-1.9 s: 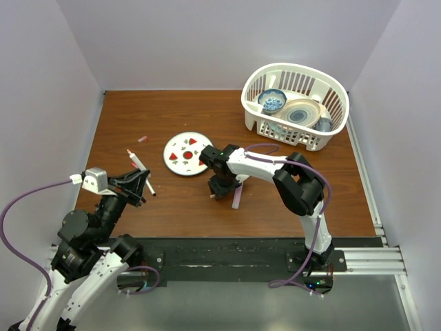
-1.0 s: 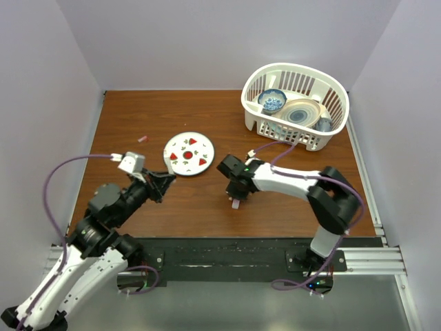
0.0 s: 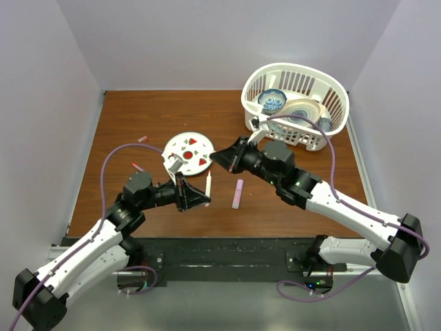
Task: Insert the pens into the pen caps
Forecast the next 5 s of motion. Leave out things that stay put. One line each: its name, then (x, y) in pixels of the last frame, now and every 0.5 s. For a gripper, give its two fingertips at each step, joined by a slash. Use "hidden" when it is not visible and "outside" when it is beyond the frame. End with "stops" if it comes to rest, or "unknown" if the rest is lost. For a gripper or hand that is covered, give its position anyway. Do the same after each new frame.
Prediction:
white pen with orange tip: (208, 188) (208, 188) (208, 188) (208, 189) (209, 191) (207, 188) (207, 190) (206, 191) (210, 195) (211, 197) (214, 201)
peach pen cap: (212, 157) (213, 160) (211, 164) (209, 172) (210, 174) (207, 172) hidden hidden (212, 182) (213, 183) (215, 188)
robot's left gripper: (209, 197)/(209, 197) (210, 196)/(210, 197) (210, 196)/(210, 196) (210, 197)/(210, 197) (210, 200)/(210, 200) (208, 193)/(208, 193) (208, 201)/(208, 201) (209, 199)/(209, 200) (212, 202)/(212, 202) (213, 203)/(213, 204) (215, 206)/(215, 207)
robot's right gripper: (212, 155)/(213, 155) (213, 158)/(214, 158) (211, 163)/(212, 163) (209, 170)/(209, 170) (209, 177)/(212, 176) (204, 184)/(219, 176) (197, 170)/(208, 163) (201, 173)/(205, 169) (207, 178)/(208, 178) (207, 182)/(208, 181) (208, 188)/(209, 188)

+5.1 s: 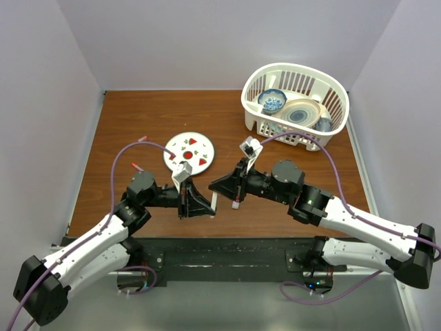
white pen with orange tip: (214, 201) (214, 199) (213, 199) (206, 174) (215, 178) (218, 188) (222, 194) (226, 197) stops
peach pen cap: (215, 189) (217, 186) (216, 186) (206, 160) (218, 163) (221, 175) (226, 182) (229, 185) stops
white marker with black tip: hidden hidden hidden hidden (148, 184) (148, 184) hidden (148, 184) (148, 184) (151, 182) (158, 175)
robot's left gripper: (215, 208)/(215, 208) (213, 204)/(213, 204) (213, 205)/(213, 206) (209, 182)/(209, 183) (216, 183)/(216, 183) (216, 196)/(217, 197) (210, 194)/(224, 195) (152, 158)/(164, 150) (142, 186)/(152, 180) (142, 184)/(147, 181) (150, 181)/(150, 181)
robot's right gripper: (209, 189)/(210, 189) (211, 187)/(211, 186) (209, 188)/(209, 187) (209, 180)/(221, 174) (264, 162)/(283, 160) (271, 168)/(291, 167) (271, 170)/(293, 169) (269, 172)/(290, 171) (266, 174)/(288, 172) (260, 177)/(281, 175) (242, 187)/(262, 181)

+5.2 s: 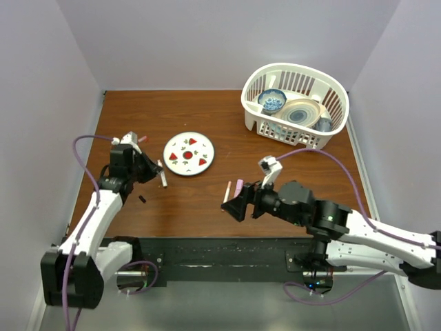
white marker with black tip: (162, 172) (189, 181) (190, 179) (196, 178) (225, 173) (231, 174) (232, 175) (233, 175) (249, 171) (265, 168) (273, 166)
black pen cap: (143, 199) (143, 199) (143, 199) (143, 199) (143, 199) (143, 199) hidden hidden hidden hidden (191, 205)
robot's left gripper: (161, 169)/(161, 169) (189, 173)/(189, 173) (190, 178)/(190, 178) (183, 170)/(189, 171) (143, 183)/(154, 173) (133, 205)/(141, 197) (136, 203)/(141, 198) (148, 194)/(148, 194) (185, 176)/(185, 176) (191, 206)/(191, 206) (193, 190)/(191, 212)
robot's right gripper: (222, 205)/(239, 196) (197, 203)/(208, 197) (185, 195)/(191, 192) (191, 190)/(191, 190) (218, 185)/(219, 184) (225, 186)/(226, 185) (226, 186)/(227, 186) (227, 187)/(228, 186) (241, 182)/(242, 181) (254, 178)/(256, 177) (260, 177)/(261, 177)

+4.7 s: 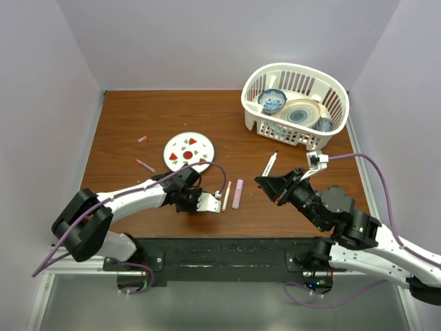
white marker with black tip: (269, 168) (277, 166) (290, 166) (292, 165) (289, 165) (285, 166) (281, 167) (256, 181) (221, 197) (216, 198) (216, 198)
black pen cap: hidden (191, 205) (191, 205) (191, 205) (191, 205) (191, 205) (191, 205) hidden (206, 172) (211, 172) (212, 176)
robot's left gripper: (192, 204)/(192, 209) (186, 164)/(195, 187) (169, 151)/(193, 158) (174, 186)/(184, 177) (182, 206)/(187, 199) (186, 211)/(192, 203) (186, 210)/(191, 205) (188, 205)/(189, 204) (205, 172)/(206, 171) (211, 170)/(212, 170) (212, 174)/(213, 174)
robot's right gripper: (257, 177)/(258, 177) (264, 174)/(265, 174) (276, 174)/(277, 174) (279, 174)/(280, 174) (276, 174)/(277, 174) (272, 175)/(273, 175) (268, 176)/(269, 176) (248, 191)/(250, 191) (216, 212)/(217, 211) (212, 211)/(212, 211) (212, 211)/(212, 211)

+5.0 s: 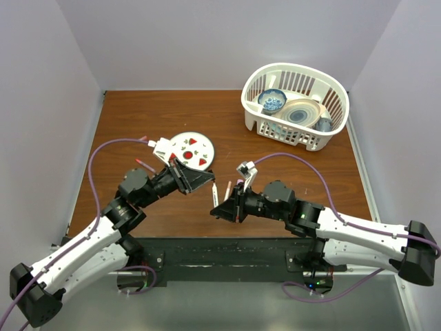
white marker with black tip: (216, 198) (216, 198) (216, 196) (216, 189) (215, 189) (216, 196) (217, 197) (214, 194) (213, 182) (214, 186) (215, 188)
black pen cap: (212, 176) (213, 178) (213, 179) (213, 173) (213, 172) (213, 178) (214, 179) (210, 176) (211, 164) (211, 168) (212, 171)
robot's left gripper: (212, 174)/(213, 174) (214, 177)/(214, 177) (215, 180)/(215, 181) (213, 180)/(214, 181) (211, 175)/(215, 182) (213, 165)/(217, 174) (217, 170)/(217, 170) (211, 182)/(211, 182) (212, 183)/(211, 192) (209, 158)/(214, 169) (216, 155)/(219, 166)
robot's right gripper: (212, 211)/(212, 211) (212, 211)/(213, 210) (215, 208)/(216, 207) (215, 205)/(216, 204) (211, 203)/(212, 201) (213, 211)/(214, 209) (214, 213)/(214, 212) (212, 211)/(212, 209) (209, 194)/(210, 193) (209, 201)/(210, 200) (210, 204)/(211, 203)

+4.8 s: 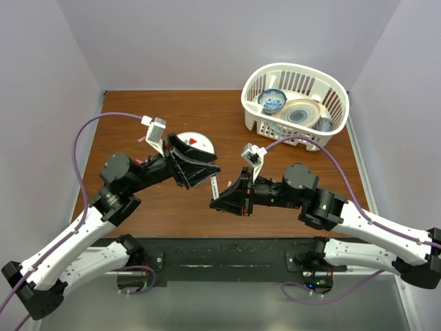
white marker with black tip: (215, 188) (214, 189) (210, 192) (207, 188) (203, 185) (199, 183) (210, 184) (215, 186) (212, 190) (215, 195) (223, 197)
black pen cap: (212, 170) (212, 172) (207, 174) (200, 173) (196, 170) (192, 169) (206, 165) (216, 167) (212, 175) (215, 180) (225, 183)
robot's left gripper: (216, 156)/(219, 166) (217, 157)/(218, 164) (213, 168)/(213, 168) (207, 167)/(207, 167) (203, 164)/(203, 165) (200, 164)/(200, 164) (209, 151)/(209, 152) (222, 158)/(222, 159) (214, 171)/(215, 171) (212, 176)/(218, 175) (179, 146)/(190, 141)
robot's right gripper: (211, 203)/(211, 202) (210, 204)/(210, 202) (207, 204)/(208, 203) (207, 199)/(208, 197) (204, 195)/(205, 193) (201, 193)/(202, 191) (203, 187)/(204, 185) (247, 207)/(252, 193) (244, 207)/(254, 193) stops

